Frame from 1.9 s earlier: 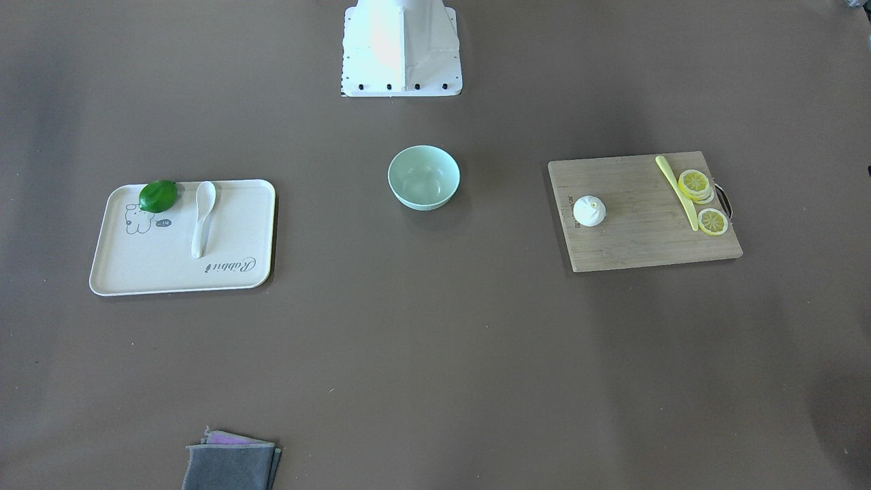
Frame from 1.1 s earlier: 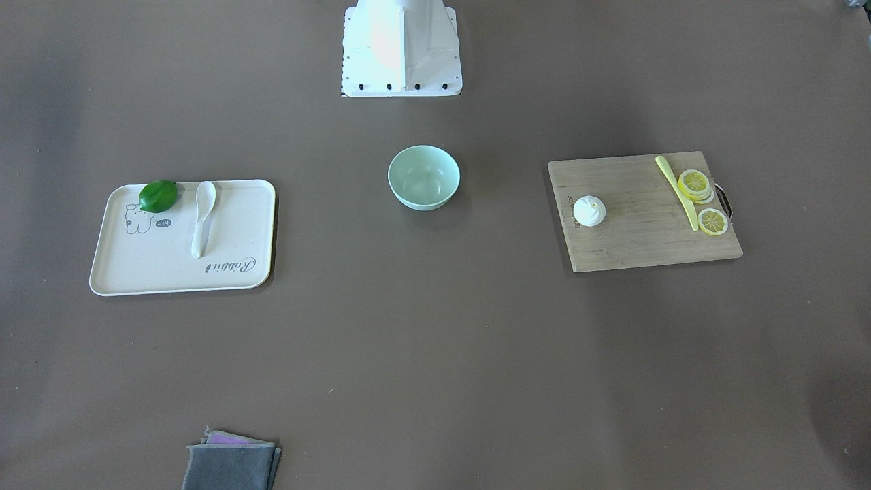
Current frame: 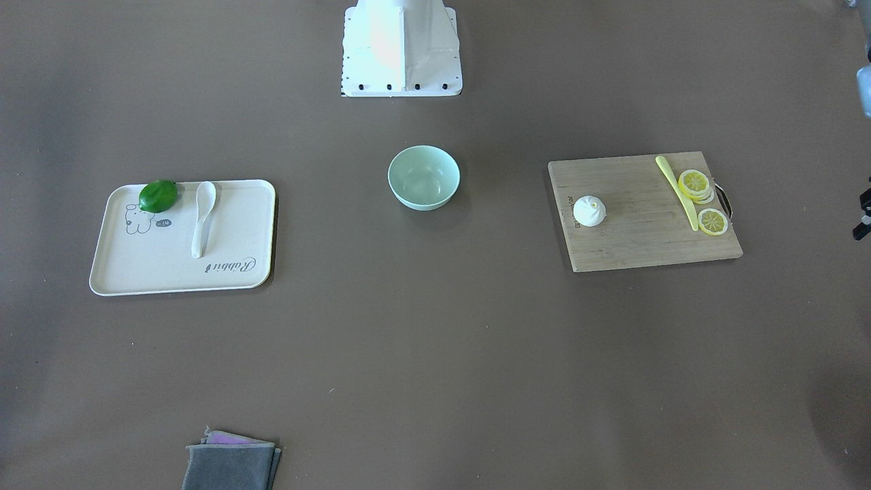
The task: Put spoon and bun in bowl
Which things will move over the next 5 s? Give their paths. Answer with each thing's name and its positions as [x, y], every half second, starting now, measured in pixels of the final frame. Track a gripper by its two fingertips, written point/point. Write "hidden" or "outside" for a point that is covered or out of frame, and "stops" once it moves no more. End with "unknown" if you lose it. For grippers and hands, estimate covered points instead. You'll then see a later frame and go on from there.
white bun: [589, 211] [589, 211] [589, 211] [589, 211] [589, 211] [589, 211] [585, 212] [561, 210] [508, 193] [443, 168] [412, 160]
robot's left gripper: outside/[858, 235] [816, 274]/[761, 247] [699, 267]/[652, 245] [621, 226]/[580, 204] [603, 218]/[562, 197] [611, 217]/[570, 198] [603, 217]/[574, 203] [577, 211]/[568, 206] [510, 207]/[500, 201] [435, 170]/[425, 162] [430, 162]/[408, 144]
robot's right gripper: outside outside [77, 211]/[19, 209] [110, 209]/[55, 207] stops

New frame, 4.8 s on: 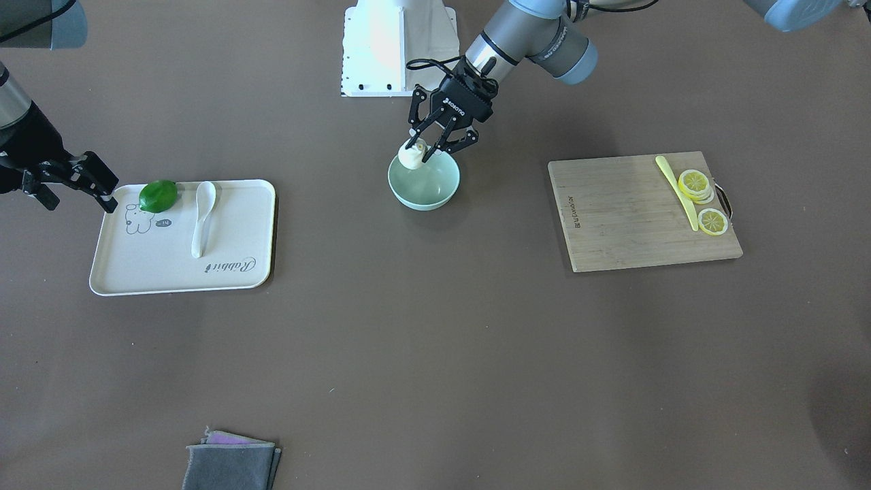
white bun: [411, 155] [413, 164] [414, 173] stops
white spoon: [203, 216] [203, 216] [203, 216] [203, 216] [203, 216] [203, 216] [203, 216] [224, 213] [268, 206] [312, 199] [358, 195]
robot's left gripper: [425, 160]/[412, 150] [441, 166]/[405, 138] [485, 195]/[444, 167] [606, 235]/[561, 208] [637, 236]/[591, 210] stops
robot's right gripper: [112, 209]/[58, 206] [117, 210]/[63, 208] [152, 214]/[100, 211] [199, 216]/[149, 213] [207, 227]/[177, 224] [213, 227]/[185, 224] [212, 228]/[188, 226] [206, 228]/[197, 227] [232, 228]/[224, 227] [303, 215]/[295, 212] [390, 198]/[383, 194]

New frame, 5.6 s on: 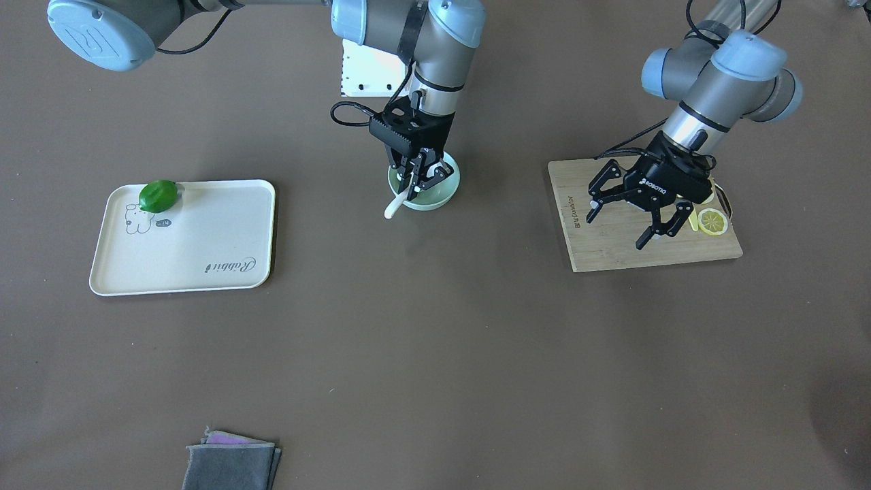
robot's left gripper: [636, 245]/[591, 221] [635, 248]/[590, 224] [636, 247]/[591, 224] [677, 247]/[630, 225] [837, 239]/[781, 213] outside outside stops
robot's right gripper: [410, 198]/[403, 193] [414, 190]/[406, 185] [426, 182]/[386, 163] [298, 192]/[242, 177] [129, 219]/[62, 217] outside outside outside outside outside outside

